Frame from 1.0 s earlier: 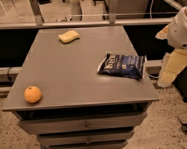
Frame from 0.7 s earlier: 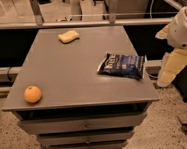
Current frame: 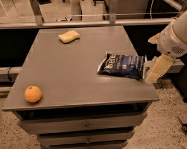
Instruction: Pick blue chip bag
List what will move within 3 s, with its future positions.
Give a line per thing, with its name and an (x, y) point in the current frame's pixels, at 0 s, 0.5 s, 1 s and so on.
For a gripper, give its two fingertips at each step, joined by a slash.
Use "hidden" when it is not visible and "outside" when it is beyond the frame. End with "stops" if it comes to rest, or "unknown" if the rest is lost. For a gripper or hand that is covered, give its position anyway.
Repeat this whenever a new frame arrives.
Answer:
blue chip bag: (122, 66) (122, 66) (122, 66) (121, 65) (121, 62) (120, 51) (117, 39)
robot gripper: (148, 82)/(148, 41) (137, 79)/(142, 44) (130, 77)/(138, 45) (127, 71)/(132, 54) (126, 63)/(129, 55) (125, 51)/(129, 45) (123, 39)/(129, 34)

